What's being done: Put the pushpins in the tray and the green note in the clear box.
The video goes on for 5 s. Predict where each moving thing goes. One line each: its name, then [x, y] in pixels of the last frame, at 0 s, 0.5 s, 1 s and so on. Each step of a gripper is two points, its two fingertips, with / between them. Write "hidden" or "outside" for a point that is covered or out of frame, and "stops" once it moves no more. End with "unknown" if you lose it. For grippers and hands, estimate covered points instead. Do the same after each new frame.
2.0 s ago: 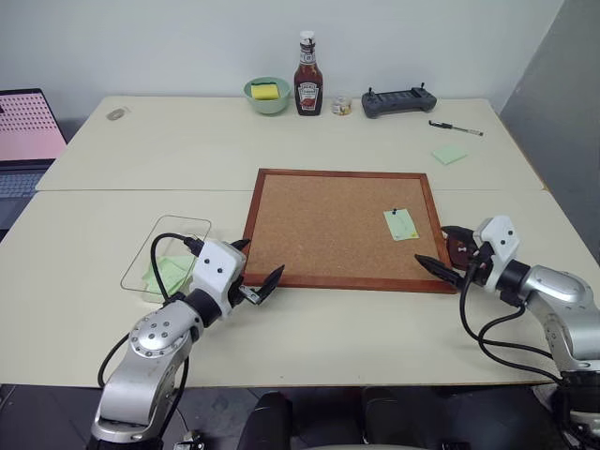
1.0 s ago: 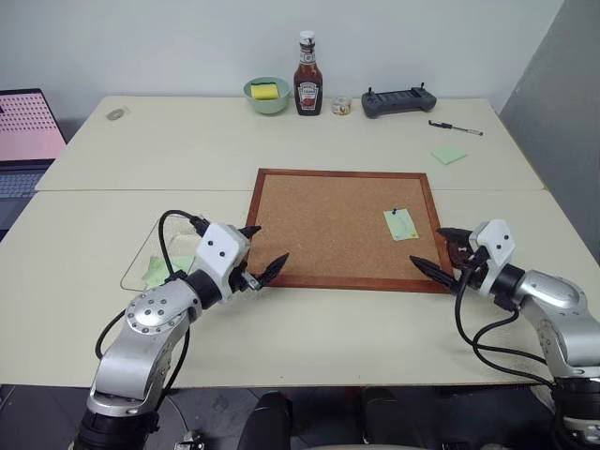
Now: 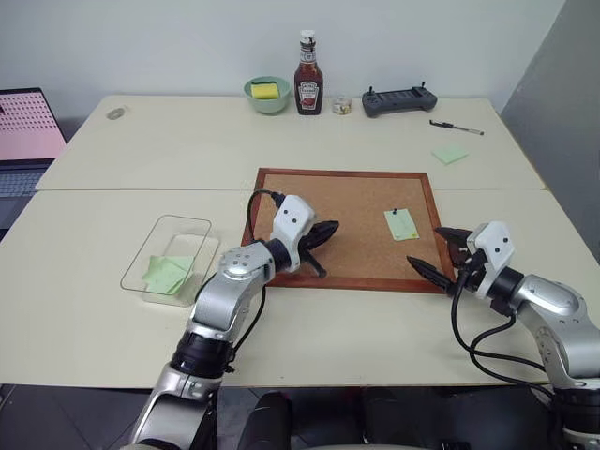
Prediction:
dark blue pushpin: [395, 211] [395, 211] [395, 211] [395, 211] [395, 211] [395, 206] [411, 202] [476, 233] hidden hidden hidden
left gripper: [338, 222]/[339, 225] [336, 237]/[337, 240] stops
right gripper: [406, 256]/[434, 229] [401, 246]/[430, 222] [382, 219]/[407, 201] [387, 214]/[402, 205] [391, 211]/[396, 208] [392, 206]/[395, 204] [409, 202]/[411, 199] [474, 233]/[477, 230] [481, 244]/[484, 240] [481, 246]/[489, 234] [475, 262]/[488, 237]

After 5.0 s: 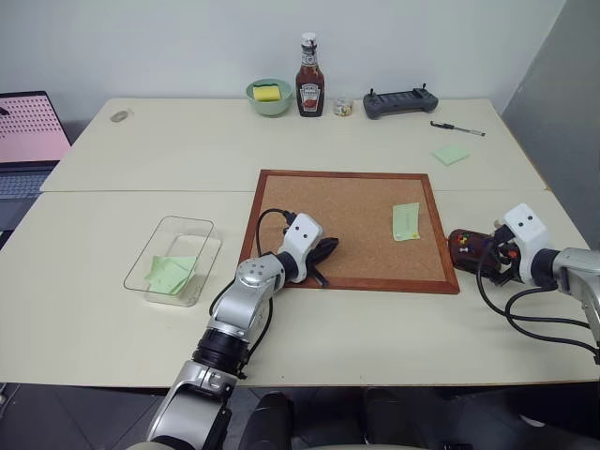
yellow pushpin: [413, 234] [413, 234] [413, 234] [414, 234] [414, 233] [413, 218] [455, 227] [483, 245] hidden hidden hidden
right gripper: [475, 262]/[488, 237] [459, 254]/[476, 231] [397, 247]/[420, 224] [403, 241]/[418, 225] [409, 236]/[415, 229] [411, 220]/[413, 217] [452, 230]/[455, 226] [467, 246]/[471, 240] [433, 244]/[443, 233] [400, 243]/[415, 225] [390, 239]/[402, 225]

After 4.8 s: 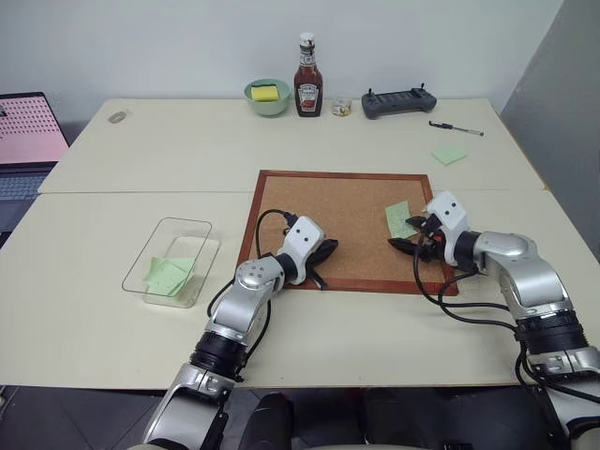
green paper note: [400, 221] [398, 220] [402, 214] [401, 212] [393, 213] [384, 212] [380, 211] [375, 211] [368, 209] [367, 214] [363, 219]
left gripper: [337, 241]/[338, 244] [337, 240]/[337, 243] [337, 240]/[337, 243] [336, 233]/[345, 240] [354, 216]/[370, 225] [378, 209]/[396, 213] [387, 212]/[402, 213] [386, 215]/[392, 216] [382, 213]/[387, 213] [381, 211]/[384, 210] [371, 212]/[375, 212]
right gripper: [388, 240]/[405, 220] [393, 237]/[397, 233] [397, 228]/[399, 225] [393, 229]/[396, 226] [386, 232]/[389, 230] [379, 235]/[382, 232] [377, 236]/[380, 233] [376, 234]/[379, 230] [377, 225]/[379, 220] [384, 210]/[386, 205] [427, 223]/[430, 219]

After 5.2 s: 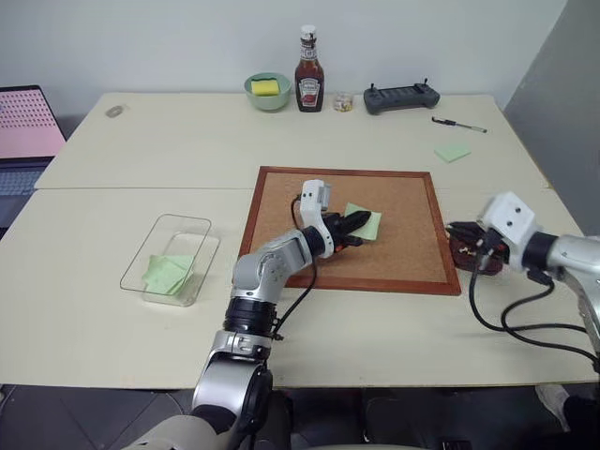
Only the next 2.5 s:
green paper note: [362, 221] [363, 223] [357, 217] [236, 202] [154, 230] [163, 258]
left gripper: [367, 213]/[371, 213] [370, 214]/[374, 214] [363, 208]/[367, 208] [241, 192]/[245, 191] [157, 219]/[162, 218] [134, 211]/[164, 214]
right gripper: [444, 229]/[447, 224] [473, 249]/[476, 242] [484, 261]/[478, 221] [364, 250]/[372, 203] [309, 259]/[315, 212] [305, 263]/[309, 215]

